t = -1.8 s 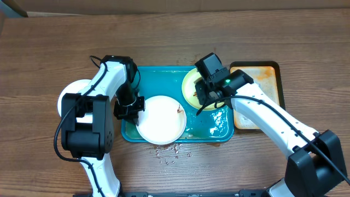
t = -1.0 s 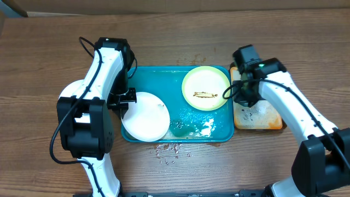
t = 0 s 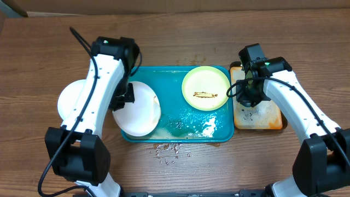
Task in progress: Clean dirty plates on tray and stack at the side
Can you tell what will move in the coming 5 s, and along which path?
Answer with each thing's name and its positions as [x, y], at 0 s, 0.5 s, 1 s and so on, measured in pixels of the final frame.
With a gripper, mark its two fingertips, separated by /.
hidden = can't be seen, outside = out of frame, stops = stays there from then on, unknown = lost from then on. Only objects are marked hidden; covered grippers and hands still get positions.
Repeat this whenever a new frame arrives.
white plate with sauce stain: [137, 109] [153, 117] [156, 105] [158, 103] [155, 108] [153, 106] [155, 108] [158, 111] [154, 109] [136, 94] [139, 90]
robot's left gripper: [113, 110]/[113, 110] [128, 115]/[128, 115] [133, 116]/[133, 116] [136, 93]/[136, 93] [131, 98]/[132, 98] [124, 115]/[143, 116] [131, 123]/[142, 121] [137, 120]/[137, 119] [130, 114]/[130, 114] [112, 96]/[112, 96] [120, 88]/[120, 88]

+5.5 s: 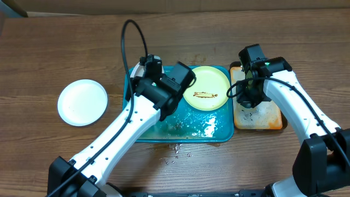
white plate with sauce stain: [146, 80] [148, 80] [147, 80] [149, 82] [147, 83] [146, 84] [141, 85] [141, 87] [142, 87] [127, 89] [112, 91]
robot's left gripper: [130, 83]/[130, 83] [133, 78]/[133, 78] [137, 76]/[137, 76] [137, 77]/[137, 77] [136, 78]/[136, 78] [134, 79]/[134, 79] [129, 80]/[129, 80] [128, 82]/[128, 82] [130, 82]/[130, 82] [114, 87]/[114, 87] [88, 94]/[88, 94]

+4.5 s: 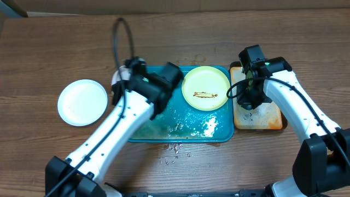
white plate with sauce stain: [126, 89] [111, 91] [87, 94] [82, 102] stops
yellow plate: [206, 88] [206, 88] [206, 88] [206, 88] [206, 88] [206, 88] [206, 88] [205, 89] [205, 90] [188, 96] [182, 98]
green and yellow sponge: [246, 105] [246, 105] [246, 105] [248, 103] [254, 101] [252, 106] [250, 110] [250, 111] [250, 112] [250, 112] [252, 108]
robot's left gripper: [112, 88]/[112, 88] [86, 94]/[86, 94] [55, 105]/[56, 105] [61, 109]/[69, 101] [121, 84]/[134, 80] [165, 72]/[179, 74] [182, 63]/[195, 67] [183, 67]/[194, 71] [185, 80]/[185, 80] [165, 96]/[165, 96] [158, 103]/[163, 101]
robot's right gripper: [249, 101]/[249, 101] [249, 101]/[249, 101] [249, 101]/[249, 101] [251, 100]/[251, 100] [256, 90]/[256, 90] [251, 104]/[251, 104] [250, 108]/[252, 109] [249, 109]/[251, 109] [249, 109]/[251, 110] [248, 110]/[251, 111] [250, 108]/[253, 108]

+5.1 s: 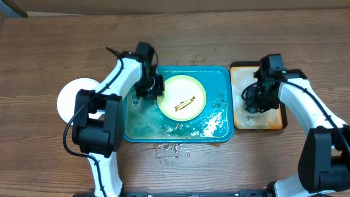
yellow plate: [182, 98] [182, 98] [185, 100] [186, 101] [186, 104] [187, 105] [187, 105] [188, 105] [189, 106] [190, 107] [188, 112]
green and yellow sponge: [252, 107] [251, 110] [249, 112] [250, 103] [226, 98] [191, 102] [186, 110] [192, 102] [196, 102] [201, 102] [186, 118]
robot's left gripper: [157, 97]/[163, 95] [157, 80]/[170, 80] [165, 88]/[167, 88] [162, 99]/[162, 99] [163, 103]/[164, 103] [164, 103]/[164, 103] [164, 103]/[164, 103] [164, 103]/[164, 103] [166, 105]/[166, 105] stops
robot's right gripper: [251, 105]/[253, 105] [250, 106]/[254, 106] [248, 110]/[251, 110] [250, 103]/[253, 103] [217, 90]/[218, 90] [192, 105]/[193, 105] [185, 114]/[185, 114] [197, 99]/[198, 99] [201, 103]/[201, 103] [205, 101]/[206, 101] [186, 120]/[187, 120]

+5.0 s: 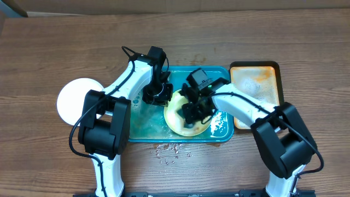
yellow plate: [188, 112] [190, 106] [190, 112] [188, 110] [189, 106] [164, 95] [147, 94] [150, 88] [153, 82] [156, 78] [156, 78]
green and yellow sponge: [186, 118] [203, 100] [206, 115] [193, 115] [208, 105] [228, 88] [246, 96] [246, 97] stops
robot's left gripper: [166, 105]/[166, 105] [166, 105]/[166, 105] [167, 105]/[167, 105] [166, 105]/[166, 105] [163, 106]/[163, 106] [141, 93]/[141, 93] [129, 88]/[129, 88] [139, 85]/[139, 85] [137, 81]/[137, 81] [145, 73]/[145, 73] [145, 72]/[145, 72]
robot's right gripper: [186, 120]/[187, 120] [205, 100]/[206, 100] [205, 115]/[205, 115] [191, 114]/[191, 114] [209, 102]/[209, 102] [231, 83]/[231, 83] [247, 94]/[248, 94] [247, 99]/[248, 99] [247, 98]/[248, 99] [249, 95]/[250, 95] [249, 99]/[249, 99]

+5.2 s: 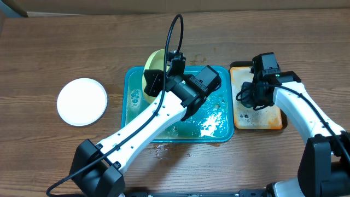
yellow plate: [156, 78] [156, 78] [136, 81] [99, 85] [81, 96] [81, 102] stops
robot's left gripper: [144, 72]/[145, 72] [145, 72]/[145, 72] [119, 80]/[119, 80] [71, 93]/[71, 93] [49, 106]/[58, 98] [73, 106]/[87, 94] [113, 98]/[131, 92] [119, 98]/[137, 93] [119, 98]/[138, 93] [115, 108]/[141, 103] [115, 117]/[141, 113]
robot's right gripper: [249, 99]/[249, 99] [249, 99]/[249, 99] [249, 99]/[249, 99] [249, 99]/[249, 99] [249, 99]/[250, 99] [249, 97]/[249, 97] [246, 102]/[246, 102] [244, 102]/[248, 102] [241, 91]/[258, 90] [234, 97]/[260, 99] [239, 101]/[266, 102]

